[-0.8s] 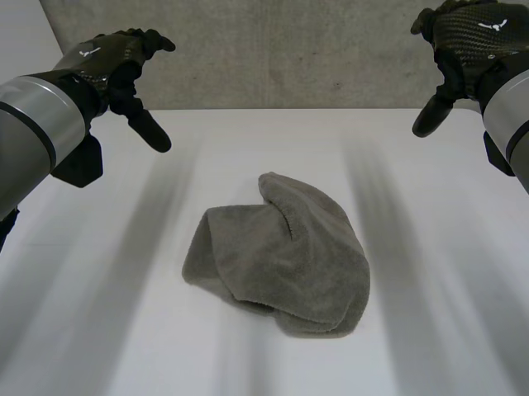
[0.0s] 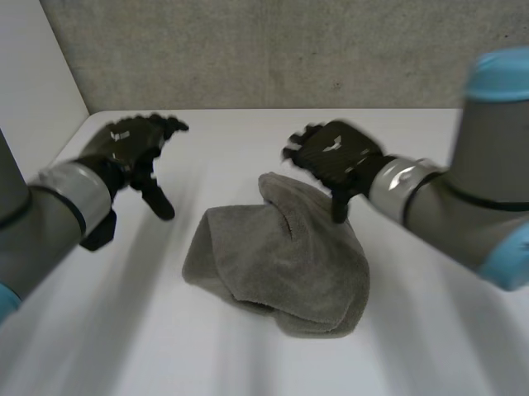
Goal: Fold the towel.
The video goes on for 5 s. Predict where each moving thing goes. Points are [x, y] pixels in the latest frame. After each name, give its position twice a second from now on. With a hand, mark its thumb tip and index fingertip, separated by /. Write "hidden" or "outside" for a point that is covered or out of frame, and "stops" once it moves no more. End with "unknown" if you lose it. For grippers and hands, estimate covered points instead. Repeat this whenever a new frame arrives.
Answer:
gray towel: [283, 255] [309, 272] [336, 289] [347, 296] [345, 286] [315, 254] [292, 230] [293, 234] [293, 234] [296, 221] [299, 200]
left robot hand: [169, 215]/[186, 128] [200, 226]/[223, 138] [232, 236]/[260, 148] [254, 241]/[278, 183] [264, 198]/[279, 181] [221, 249]/[235, 231] [179, 287]/[196, 249] [161, 294]/[191, 224] [157, 303]/[183, 257] [141, 263]/[160, 236] [118, 199]/[133, 175]
right robot hand: [339, 219]/[285, 156] [372, 241]/[319, 172] [405, 263]/[352, 189] [408, 265]/[371, 216] [395, 213]/[381, 200] [397, 260]/[379, 244] [413, 290]/[387, 252] [427, 280]/[394, 208] [418, 298]/[395, 234] [444, 265]/[427, 216] [488, 195]/[472, 163]

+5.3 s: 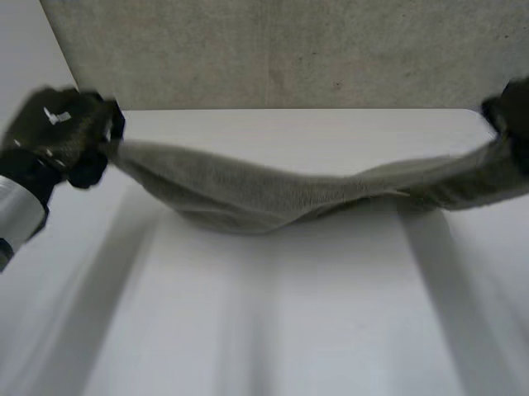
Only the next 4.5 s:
gray towel: [302, 187] [303, 111] [277, 136] [281, 191] [281, 191] [277, 182] [291, 236] [290, 238] [288, 232] [288, 232]
left robot hand: [103, 161]/[117, 139] [112, 54]/[121, 33] [124, 143]/[132, 128] [134, 211]/[142, 191] [126, 211]/[134, 193] [124, 213]/[133, 194] [94, 252]/[112, 228] [124, 221]/[145, 179] [141, 219]/[161, 159] [144, 232]/[158, 159]
right robot hand: [514, 153]/[498, 132] [484, 30]/[471, 12] [413, 152]/[400, 134] [411, 250]/[392, 189] [408, 271]/[397, 215] [425, 223]/[417, 198] [489, 235]/[473, 219] [450, 208]/[432, 171] [437, 221]/[420, 179] [441, 254]/[427, 227]

